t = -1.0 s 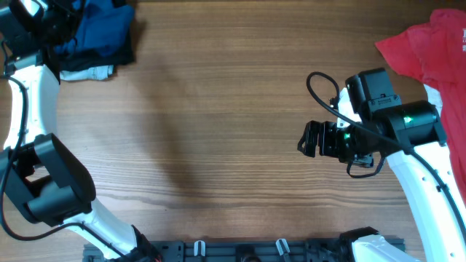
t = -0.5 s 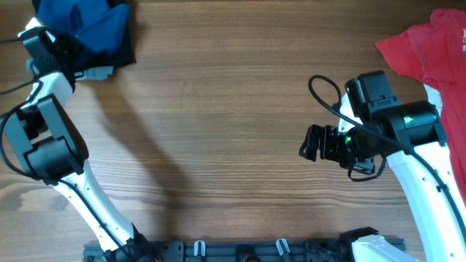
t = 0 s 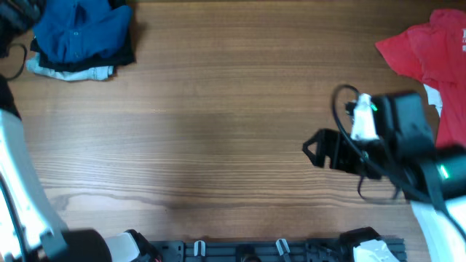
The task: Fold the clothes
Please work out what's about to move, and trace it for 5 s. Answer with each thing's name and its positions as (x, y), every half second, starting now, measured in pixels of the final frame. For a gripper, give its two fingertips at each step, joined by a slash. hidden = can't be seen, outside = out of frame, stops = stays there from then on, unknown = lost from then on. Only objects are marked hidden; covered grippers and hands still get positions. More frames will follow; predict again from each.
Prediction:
robot's left gripper: outside (123, 139)/(154, 148) (146, 228)/(196, 253) (145, 228)/(196, 253) (145, 228)/(195, 252) (145, 228)/(195, 252) (145, 228)/(195, 252) (145, 228)/(195, 252) (140, 185)/(184, 223) (126, 133)/(163, 138) (125, 136)/(161, 137)
robot's right gripper: (307, 149)/(341, 155) (339, 202)/(374, 193) (357, 206)/(395, 206) (359, 204)/(398, 205) (339, 128)/(380, 122) (329, 135)/(368, 127) (333, 135)/(371, 133) stops

